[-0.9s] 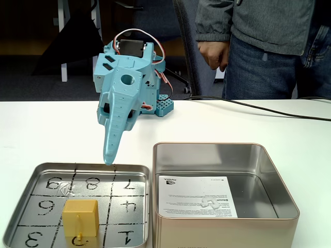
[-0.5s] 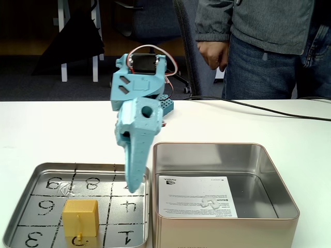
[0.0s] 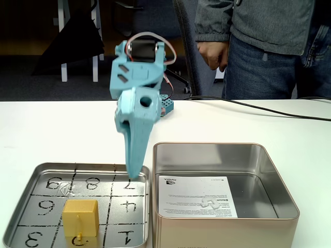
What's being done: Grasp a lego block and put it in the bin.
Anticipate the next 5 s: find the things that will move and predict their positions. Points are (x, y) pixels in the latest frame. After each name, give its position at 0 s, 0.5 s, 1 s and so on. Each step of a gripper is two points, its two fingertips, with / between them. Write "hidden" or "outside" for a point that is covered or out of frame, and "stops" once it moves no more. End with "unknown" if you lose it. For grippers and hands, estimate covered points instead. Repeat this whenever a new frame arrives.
yellow lego block: (81, 218) (81, 218) (81, 218) (81, 218) (83, 216) (87, 213) (82, 177) (174, 135) (205, 158) (215, 198) (215, 198)
light blue robot gripper: (133, 179)/(130, 173) (136, 145)/(128, 148) (99, 185)/(100, 177) (81, 214)/(86, 196) (82, 222)/(87, 203) (88, 223)/(92, 204) (84, 188)/(88, 173) (183, 141)/(170, 133) (213, 156)/(190, 150) (219, 187)/(189, 181) (166, 184)/(148, 179)

